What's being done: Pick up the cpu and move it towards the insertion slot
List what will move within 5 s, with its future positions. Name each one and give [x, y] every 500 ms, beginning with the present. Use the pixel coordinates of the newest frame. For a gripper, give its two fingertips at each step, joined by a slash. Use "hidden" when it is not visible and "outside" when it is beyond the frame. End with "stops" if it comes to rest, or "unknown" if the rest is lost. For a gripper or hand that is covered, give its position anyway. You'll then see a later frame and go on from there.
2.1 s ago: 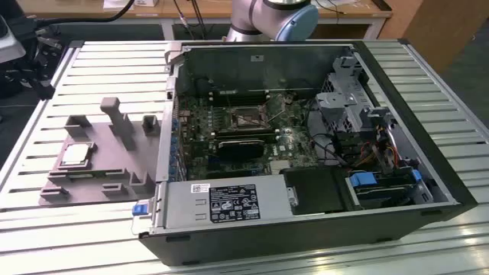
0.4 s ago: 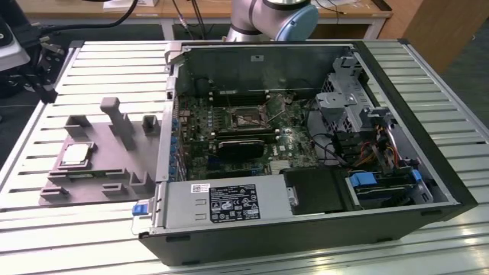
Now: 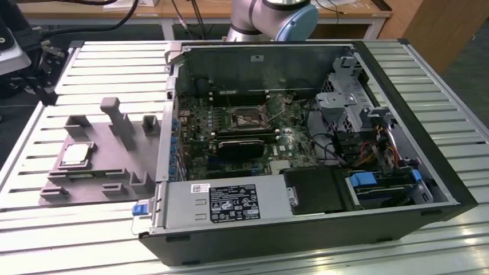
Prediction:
gripper: [56, 103]/[56, 103] [57, 107]/[57, 107] [59, 110]/[59, 110] [60, 114]/[60, 114] [61, 117]/[61, 117] [63, 121]/[63, 121] [64, 124]/[64, 124] [65, 127]/[65, 127] [67, 130]/[67, 130] [69, 133]/[69, 133] [69, 136]/[69, 136]

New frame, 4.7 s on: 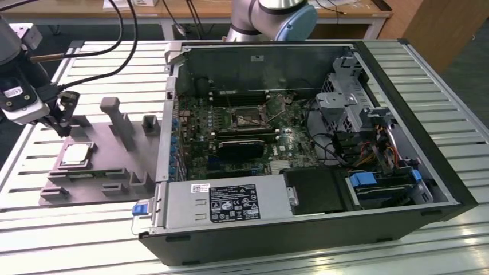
gripper: [69, 134]/[69, 134] [69, 137]/[69, 137] [70, 142]/[70, 142] [71, 146]/[71, 146] [72, 149]/[72, 149] [74, 152]/[73, 152] [75, 155]/[75, 155] [75, 155]/[75, 155] [79, 155]/[72, 155] [84, 154]/[66, 155] [87, 153]/[62, 155]

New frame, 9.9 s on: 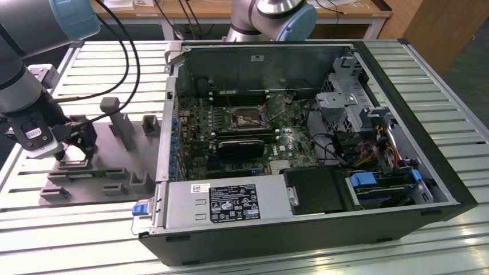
silver square CPU: [76, 154] [76, 154] [76, 154] [76, 154] [75, 153] [73, 150] [70, 147] [66, 143] [63, 138] [59, 133] [54, 128]
gripper: [93, 156]/[65, 157] [93, 156]/[66, 157] [91, 156]/[69, 157] [91, 156]/[69, 157] [89, 155]/[67, 156] [88, 152]/[65, 153] [85, 148]/[62, 149] [82, 144]/[59, 145] [80, 140]/[56, 141] [76, 135]/[52, 137] [73, 130]/[48, 132]

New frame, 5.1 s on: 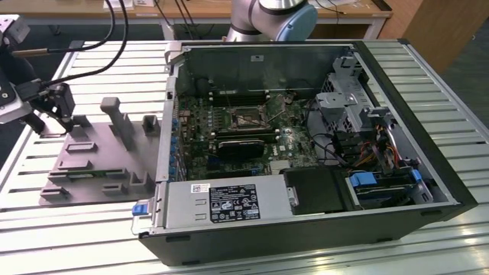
silver square CPU: [53, 127] [49, 121] [45, 115] [40, 108] [34, 101] [28, 95] [22, 88] [25, 87] [27, 85] [30, 84] [43, 84]
gripper: [72, 129]/[47, 131] [68, 124]/[43, 125] [64, 118]/[38, 120] [60, 112]/[32, 113] [55, 105]/[27, 107] [51, 99]/[22, 100] [46, 92]/[16, 93] [44, 89]/[14, 90] [46, 89]/[16, 90] [54, 88]/[25, 90] [67, 88]/[37, 90]

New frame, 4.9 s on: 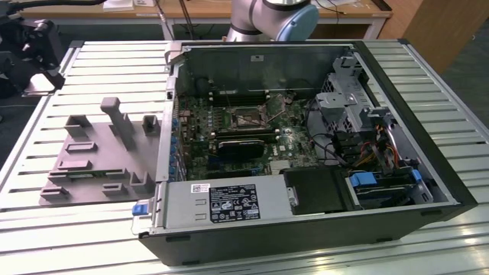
silver square CPU: [40, 84] [54, 83] [68, 82] [86, 81] [102, 80] [117, 80] [131, 79] [144, 79] [157, 79] [171, 78] [186, 78]
gripper: [64, 88]/[35, 90] [78, 88]/[48, 89] [93, 87]/[63, 89] [108, 87]/[79, 89] [123, 87]/[94, 88] [138, 86]/[110, 88] [153, 86]/[125, 87] [167, 85]/[139, 87] [182, 85]/[154, 86] [196, 85]/[168, 86] [210, 84]/[183, 86]

